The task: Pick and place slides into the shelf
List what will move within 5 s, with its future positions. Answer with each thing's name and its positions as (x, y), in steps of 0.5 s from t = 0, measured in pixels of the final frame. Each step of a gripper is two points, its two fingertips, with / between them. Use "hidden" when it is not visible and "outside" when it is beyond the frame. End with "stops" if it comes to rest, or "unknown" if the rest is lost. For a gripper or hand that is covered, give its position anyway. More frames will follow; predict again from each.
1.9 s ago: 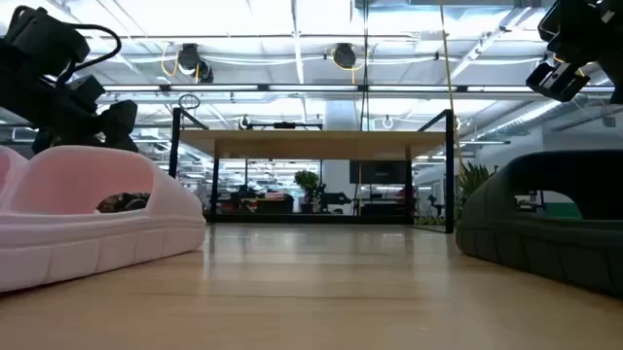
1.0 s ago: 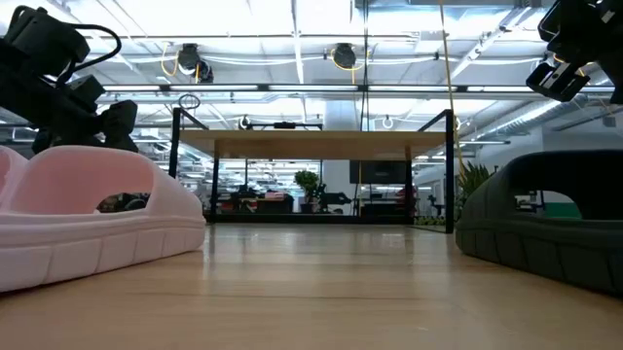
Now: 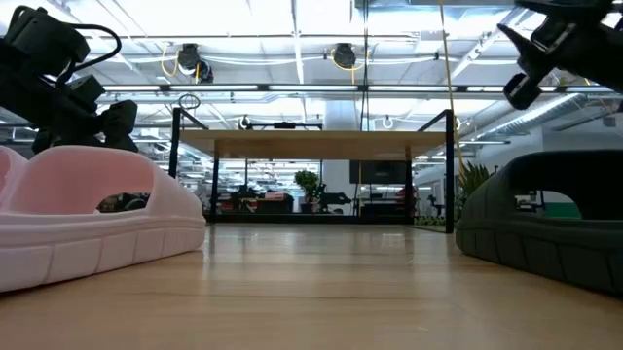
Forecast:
robot's left gripper: (118, 149)/(137, 145) (154, 85)/(164, 69) outside outside outside outside outside outside outside outside outside
robot's right gripper: (511, 7)/(497, 28) outside outside outside outside outside outside outside outside outside outside

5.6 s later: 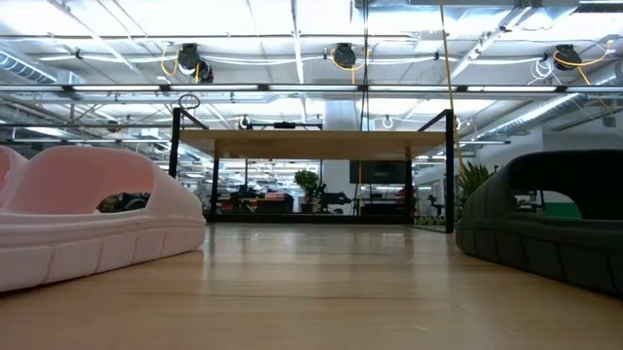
pink slide sandal: (16, 187) (16, 187) (16, 187) (16, 187) (16, 184) (17, 176) (19, 167) (54, 70) (218, 17) (233, 72) (239, 108)
robot's left gripper: outside outside outside outside (0, 175)/outside (30, 180)/(24, 192) (11, 158)/(11, 158) (62, 53)/(62, 53) (232, 10)/(232, 10) (259, 72)/(259, 72) (254, 112)/(254, 112)

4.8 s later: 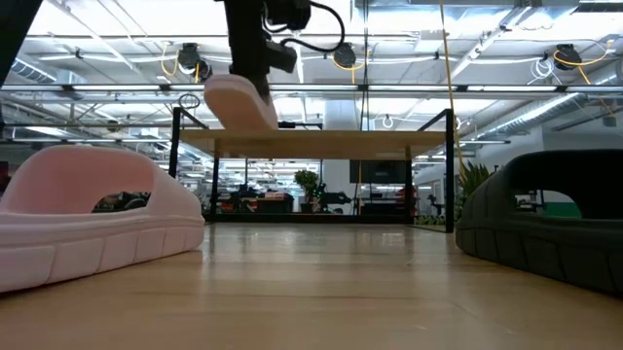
pink slide sandal: (241, 104) (232, 114) (229, 115) (228, 116) (227, 116) (224, 113) (225, 111) (227, 111) (226, 111) stops
robot's left gripper: (254, 106)/(254, 106) (246, 119)/(246, 119) (241, 122)/(241, 122) (242, 124)/(242, 126) (233, 121)/(232, 126) (233, 113)/(233, 118) (235, 115)/(235, 119) (235, 117)/(235, 121) stops

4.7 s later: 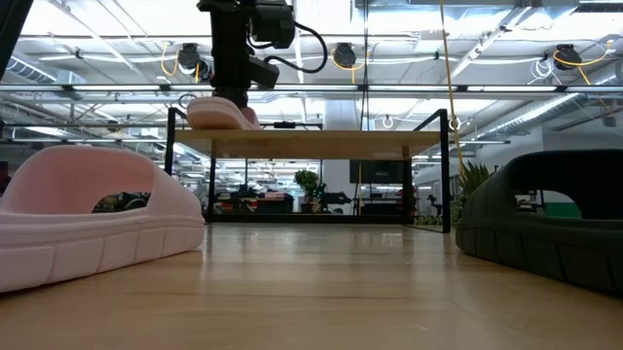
robot's left gripper: (232, 119)/(232, 123) (232, 121)/(232, 124) (233, 125)/(233, 128) (234, 125)/(234, 127) (232, 124)/(231, 127) (232, 124)/(232, 127) (231, 121)/(231, 127) (230, 105)/(230, 110) (232, 93)/(232, 98) (242, 65)/(244, 68) outside

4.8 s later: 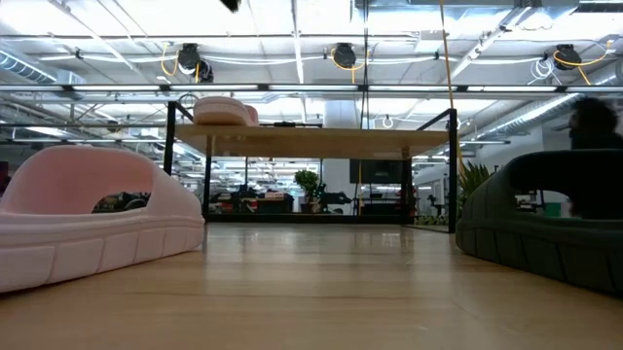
pink slide sandal: (95, 218) (95, 218) (95, 218) (95, 218) (95, 218) (95, 218) (95, 218) (97, 220) (99, 206) (99, 181) (109, 87)
robot's left gripper: (237, 5)/outside outside outside (128, 24)/outside (116, 36)/(92, 10) (108, 88)/(86, 82) (94, 124)/(73, 127) (124, 137)/(111, 147) (138, 150)/(131, 162) (129, 173)/(128, 180) (135, 98)/(135, 98)

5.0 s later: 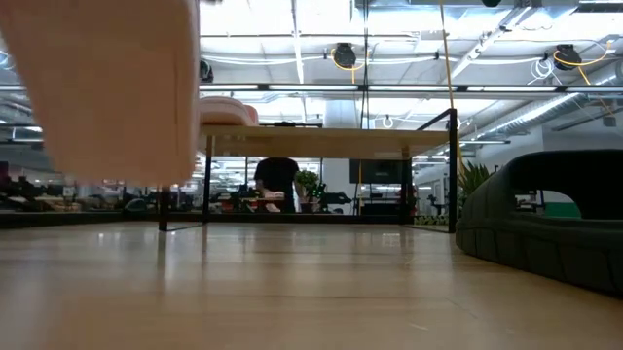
pink slide sandal: (225, 112) (225, 112) (225, 112) (225, 112) (225, 112) (223, 111) (220, 111) (212, 110) (207, 110) stops
pink slide sandal: (109, 87) (227, 57) (320, 42) (307, 85) (293, 105) (287, 104) (285, 105) (278, 106) (273, 108) stops
wooden shelf with black metal frame: (311, 150) (311, 150) (311, 150) (311, 150) (311, 150) (309, 150) (306, 150) (298, 149) (293, 149) stops
robot's left gripper: (135, 98)/(135, 98) outside (316, 33)/(316, 33) (305, 93)/(305, 93) (296, 110)/(296, 110) (285, 108)/(285, 108) (282, 111)/(282, 111) (270, 113)/(270, 113) (269, 112)/(269, 114) (265, 111)/(264, 116) (262, 104)/(263, 110)

